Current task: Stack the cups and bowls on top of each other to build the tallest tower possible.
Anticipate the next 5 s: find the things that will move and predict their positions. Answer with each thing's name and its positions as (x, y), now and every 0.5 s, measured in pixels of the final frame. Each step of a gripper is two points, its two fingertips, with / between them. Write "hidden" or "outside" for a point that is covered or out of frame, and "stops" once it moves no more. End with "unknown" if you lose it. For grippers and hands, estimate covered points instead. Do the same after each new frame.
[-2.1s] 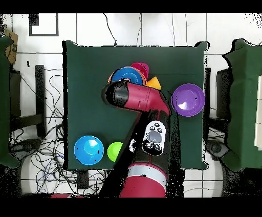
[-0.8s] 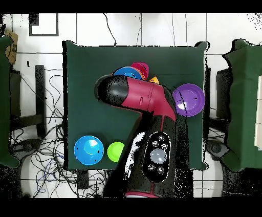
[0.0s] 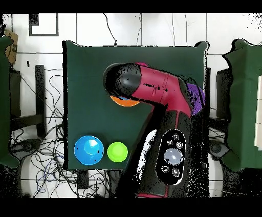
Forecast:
gripper: (135, 81)/(138, 91) (137, 78)/(139, 88) (139, 75)/(141, 85) (146, 75)/(148, 85) (151, 74)/(153, 84) (158, 73)/(159, 83) (169, 74)/(169, 85) (172, 75)/(173, 85) (176, 72)/(176, 83) (175, 75)/(176, 85) (173, 76)/(175, 86)

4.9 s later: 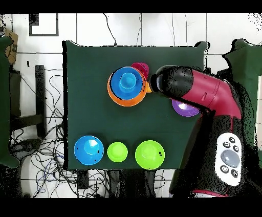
gripper: (174, 76)/(175, 86) (172, 76)/(174, 85) (172, 75)/(173, 84) (174, 78)/(175, 87) (174, 79)/(176, 88) (172, 75)/(177, 81) (171, 68)/(178, 71) (164, 64)/(172, 66) (157, 67)/(164, 70) (169, 72)/(177, 75) (178, 73)/(186, 76)

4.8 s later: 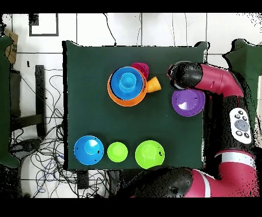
purple bowl: (188, 100) (188, 100) (188, 100) (188, 100) (189, 101) (190, 102) (191, 103) (192, 103) (192, 106) (186, 112) (180, 120)
gripper: (177, 72)/(185, 75) (180, 76)/(188, 79) (180, 81)/(187, 84) (177, 88)/(184, 91) (175, 92)/(182, 95) (176, 95)/(183, 98) (178, 95)/(181, 97) (180, 95)/(182, 96) (180, 98)/(181, 99) (177, 103)/(177, 103) (171, 108)/(171, 108)

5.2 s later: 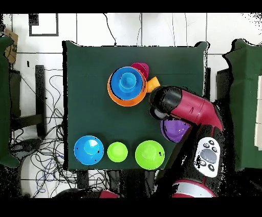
purple bowl: (179, 124) (175, 121) (168, 105) (161, 89) (149, 81) (140, 75) (135, 73) (128, 75) (123, 77) hidden hidden
gripper: (168, 111)/(168, 111) (166, 107)/(166, 107) (162, 86)/(162, 86) (156, 70)/(156, 70) (144, 65)/(144, 65) (135, 60)/(135, 60) (130, 57)/(130, 57) (126, 59)/(126, 59) (120, 60)/(120, 60) (124, 62)/(124, 62) (135, 67)/(135, 67)

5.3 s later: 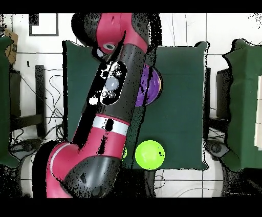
purple bowl: (140, 86) (125, 83) (118, 82) (118, 82) (119, 82) (119, 82) (121, 81) (124, 82) (128, 82) (131, 82) (135, 83)
gripper: (134, 70)/(134, 70) (120, 69)/(120, 69) (114, 68)/(114, 68) (114, 68)/(114, 68) (116, 65)/(116, 65) (116, 64)/(116, 64) (118, 64)/(118, 64) (122, 64)/(122, 64) (125, 65)/(125, 65) (128, 65)/(128, 65) (133, 66)/(133, 66)

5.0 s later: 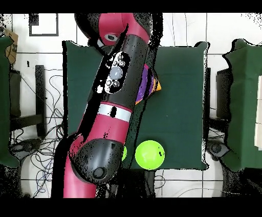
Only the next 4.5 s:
purple bowl: (135, 83) (136, 83) (134, 82) (133, 81) (131, 80) (131, 79) (131, 79) (132, 79) (130, 79) (129, 79)
gripper: (133, 66)/(133, 66) (134, 66)/(134, 66) (132, 66)/(132, 66) (131, 65)/(131, 65) (130, 62)/(130, 62) (127, 65)/(127, 65) (127, 65)/(127, 65) (127, 65)/(127, 65) (125, 65)/(125, 65) (123, 65)/(123, 65)

